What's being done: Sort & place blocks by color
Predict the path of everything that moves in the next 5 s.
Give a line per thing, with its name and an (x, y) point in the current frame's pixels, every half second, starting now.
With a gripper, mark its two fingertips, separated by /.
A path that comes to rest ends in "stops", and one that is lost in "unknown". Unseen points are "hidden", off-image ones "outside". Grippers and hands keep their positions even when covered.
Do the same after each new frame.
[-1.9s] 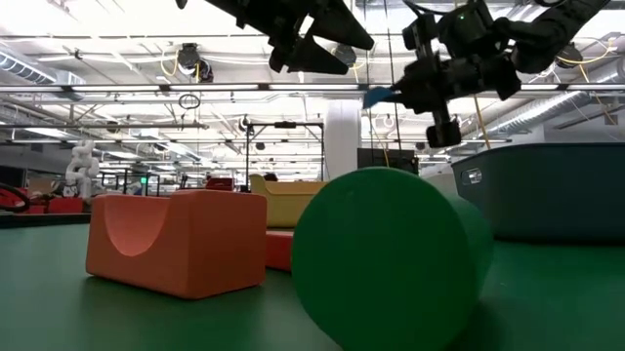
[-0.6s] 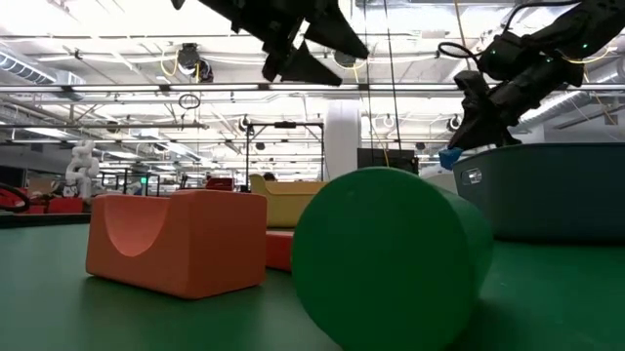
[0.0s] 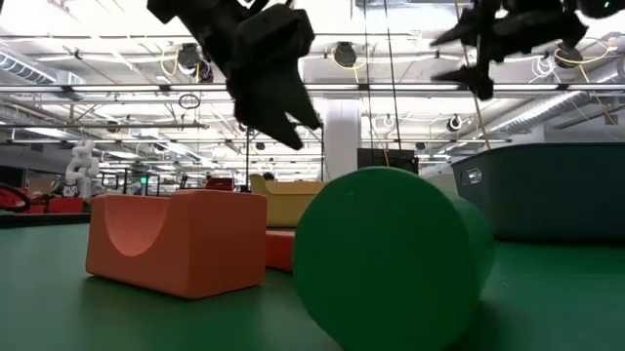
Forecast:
small orange block: hidden hidden hidden hidden (353, 82) (361, 71) (365, 62) (367, 63) (372, 65) (392, 69) (412, 73)
robot's left gripper: (303, 149)/(319, 128) (324, 207)/(335, 210) (327, 229)/(347, 236) (336, 246)/(343, 248) (363, 88)/(372, 76) (369, 66)/(379, 57) (374, 62)/(384, 52) (374, 64)/(384, 55) (375, 63)/(385, 54) (368, 69)/(397, 34) (365, 78)/(398, 31)
robot's right gripper: (429, 49)/(432, 79) outside/(431, 40) outside/(437, 28) outside/(437, 29) outside/(442, 37) (410, 23)/(420, 66) (371, 40)/(379, 84) (361, 45)/(367, 80) (363, 56)/(364, 63) (370, 69)/(371, 77) (394, 68)/(395, 75)

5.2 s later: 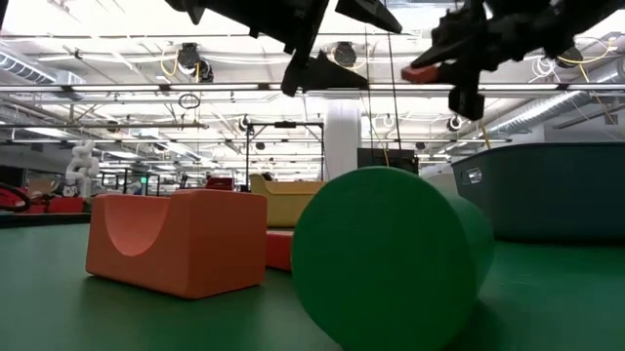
small orange block: (420, 74) (518, 40) hidden hidden hidden hidden hidden hidden hidden hidden hidden
green cylinder: (393, 259) (393, 259) (393, 259) (393, 259) (393, 259) (393, 259) (393, 259) (393, 259) (393, 259) (418, 263) (404, 262)
robot's left gripper: (368, 82)/(400, 30) (364, 95)/(396, 45) (363, 99)/(394, 50) (367, 96)/(400, 35) (362, 88)/outside (255, 15)/outside outside outside outside outside outside
robot's right gripper: (413, 68)/(413, 75) (505, 31)/(504, 39) outside outside outside outside outside outside outside outside outside

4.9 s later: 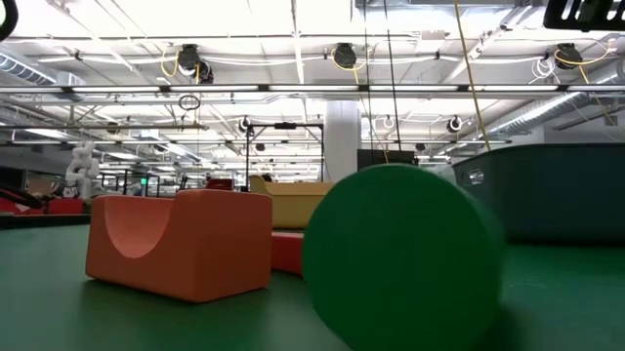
small red block: hidden (31, 130) (165, 126) (272, 128) (272, 155) (272, 171) hidden hidden hidden hidden hidden
robot's left gripper: outside (11, 159)/(35, 137) (262, 122)/(279, 105) (272, 132)/(286, 123) (275, 158)/(291, 151) (275, 175)/(295, 167) (295, 167)/(317, 149) (317, 120)/(334, 70) (224, 119)/(194, 61) (206, 205)/(127, 203) (197, 182)/(80, 170)
robot's right gripper: outside outside outside (387, 0)/(385, 34) (377, 25)/(380, 53) (377, 27)/(381, 55) (377, 27)/(381, 55) outside/(387, 30) outside outside outside

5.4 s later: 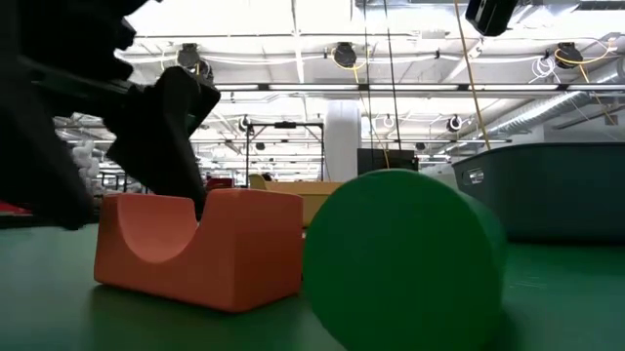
orange arch block: (199, 249) (215, 249) (215, 249) (212, 249) (215, 224) (279, 124) (378, 20) (388, 25) (398, 9) (403, 10) (406, 17)
robot's left gripper: (207, 206)/(94, 213) (220, 213)/(119, 218) (220, 213)/(112, 215) (235, 225)/(138, 235) (200, 240)/(142, 244) (264, 132)/(235, 106) (341, 51)/(344, 29) (363, 30)/(370, 10) (365, 22)/outside (378, 20)/outside (380, 31)/(389, 14)
robot's right gripper: outside outside outside outside outside outside outside outside outside/(484, 22) outside/(423, 42) (383, 11)/(395, 53)

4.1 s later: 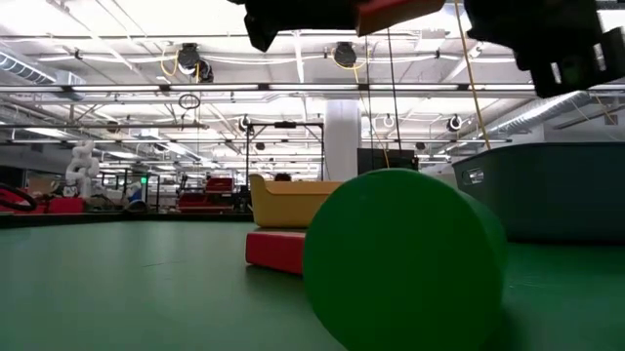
orange arch block: (400, 5) (404, 11) (407, 18) (410, 24) (408, 20) (413, 12) (421, 19) (430, 29) hidden hidden hidden
robot's left gripper: (368, 16)/outside (379, 26)/(389, 5) (380, 33)/(389, 16) (380, 38)/(389, 22) (380, 34)/(391, 18) (383, 20)/outside (380, 28)/(392, 9) (383, 22)/outside (369, 2)/outside (348, 49)/(364, 17) (330, 73)/(345, 39)
robot's right gripper: outside/(474, 28) outside/(414, 45) (383, 20)/(392, 50) (385, 25)/(392, 47) outside/(398, 51) outside/(397, 46) (388, 11)/(394, 34) (393, 15)/(399, 38) outside outside outside

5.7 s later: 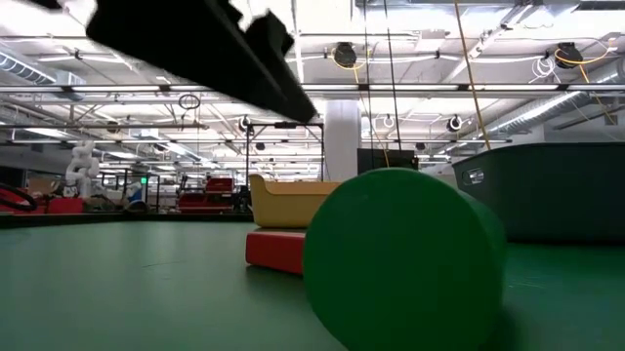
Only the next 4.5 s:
flat red block: (301, 253) (311, 252) (330, 250) (341, 204) (353, 159) (359, 126) (347, 127) (320, 150) (307, 162) hidden
robot's left gripper: (315, 111)/(282, 95) (333, 223)/(277, 242) (384, 172)/(345, 185) (354, 263)/(309, 289) (328, 260)/(311, 264) (366, 109)/(367, 104) (345, 125)/(350, 124) (315, 153)/(322, 151) (302, 163)/(311, 161) (320, 144)/(334, 127)

